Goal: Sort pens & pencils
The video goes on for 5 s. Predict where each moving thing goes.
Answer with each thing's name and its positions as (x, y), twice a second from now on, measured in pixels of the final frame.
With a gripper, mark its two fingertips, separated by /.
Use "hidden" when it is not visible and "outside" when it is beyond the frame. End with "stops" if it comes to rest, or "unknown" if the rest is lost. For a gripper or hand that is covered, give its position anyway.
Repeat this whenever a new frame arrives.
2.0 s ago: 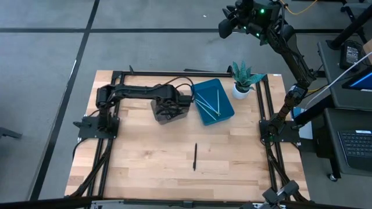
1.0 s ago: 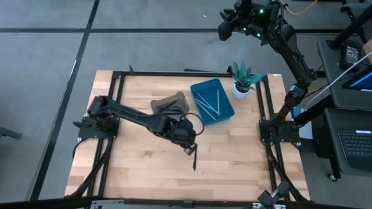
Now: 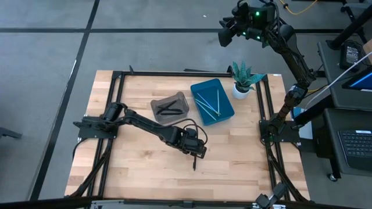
black pen: (195, 157) (195, 157) (195, 157) (195, 157) (196, 158) (195, 157) (189, 158) (180, 156) (174, 152) (170, 149) (173, 149)
robot's left gripper: (192, 149)/(196, 151) (192, 154)/(196, 155) (196, 153)/(200, 154) (195, 155)/(199, 156) (194, 157)/(197, 158) (194, 157)/(194, 157) (187, 156)/(188, 156) (178, 153)/(179, 154) (171, 151)/(172, 151) (169, 147)/(170, 147) (173, 147)/(174, 147)

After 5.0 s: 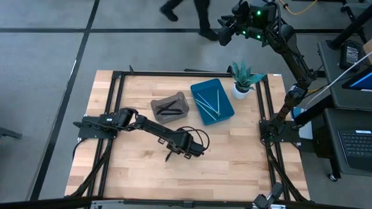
black pen: (173, 149) (173, 146) (176, 145) (173, 133) (171, 121) (168, 109) stops
robot's left gripper: (173, 147)/(174, 147) (173, 143)/(174, 143) (177, 141)/(178, 142) (178, 137)/(179, 138) (180, 121)/(181, 122) (179, 108)/(180, 109) (168, 103)/(169, 104) (167, 101)/(168, 102) (170, 100)/(171, 101) (169, 105)/(170, 106) (169, 104)/(170, 105)
robot's right gripper: (218, 20)/(221, 17) (218, 20)/(221, 17) (218, 20)/(221, 17) (218, 19)/(221, 17) (218, 19)/(221, 17) (220, 19)/(222, 16) (220, 18)/(223, 16) (220, 13)/(223, 10) stops

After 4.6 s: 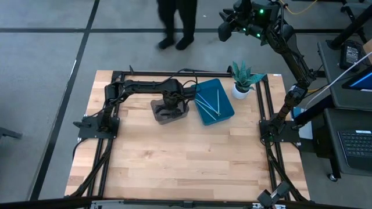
robot's left gripper: (169, 105)/(170, 106) (169, 102)/(169, 103) (167, 104)/(167, 105) (167, 86)/(168, 87) (173, 83)/(174, 84) (164, 97)/(164, 98) (148, 105)/(149, 107) (140, 101)/(140, 102) (144, 111)/(144, 112) (148, 115)/(148, 116) (154, 111)/(154, 112)
robot's right gripper: (220, 13)/(223, 10) (220, 13)/(223, 10) (220, 16)/(223, 13) (218, 17)/(221, 14) (220, 55)/(221, 52) (254, 84)/(253, 80) (287, 99)/(285, 95) (292, 107)/(291, 102) (276, 114)/(274, 110) (266, 116)/(265, 112) (265, 117)/(264, 113)

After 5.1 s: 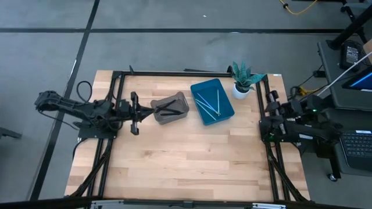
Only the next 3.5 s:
robot's right gripper: (262, 118)/(261, 114) (253, 119)/(252, 115) (242, 122)/(241, 118) (240, 123)/(239, 119) (238, 124)/(237, 121) (235, 127)/(234, 124) stops

